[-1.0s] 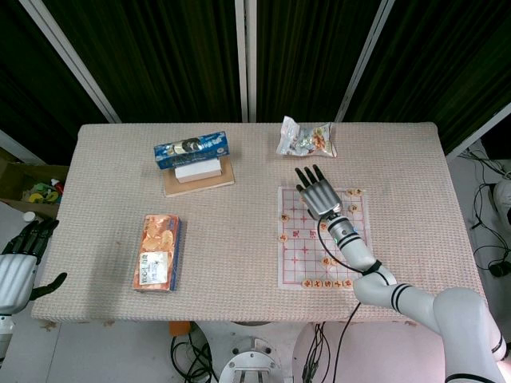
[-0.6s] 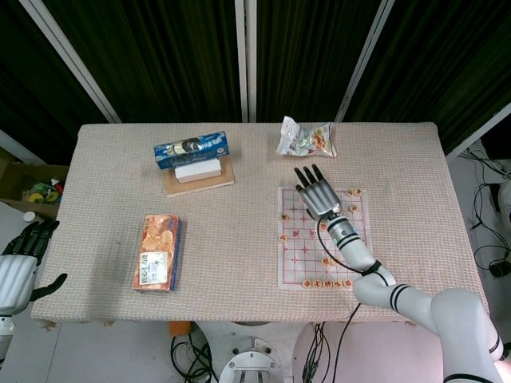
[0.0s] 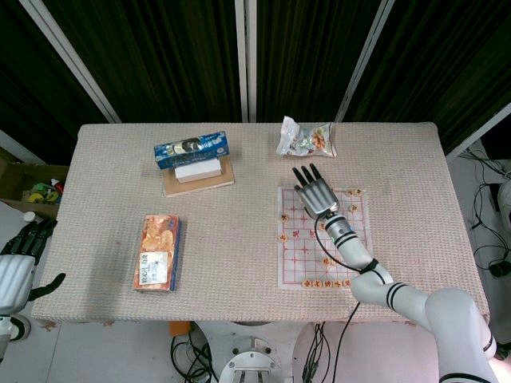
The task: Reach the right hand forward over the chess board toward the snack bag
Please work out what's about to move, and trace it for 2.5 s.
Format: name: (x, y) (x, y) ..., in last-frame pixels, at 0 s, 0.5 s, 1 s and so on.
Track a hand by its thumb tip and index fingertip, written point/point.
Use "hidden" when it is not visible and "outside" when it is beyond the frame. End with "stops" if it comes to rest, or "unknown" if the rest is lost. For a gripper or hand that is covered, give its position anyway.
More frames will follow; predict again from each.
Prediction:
right robot hand: (306, 204)/(295, 187) (305, 202)/(295, 185) (303, 198)/(294, 180) (304, 194)/(294, 175) (305, 192)/(295, 171) (305, 191)/(293, 165)

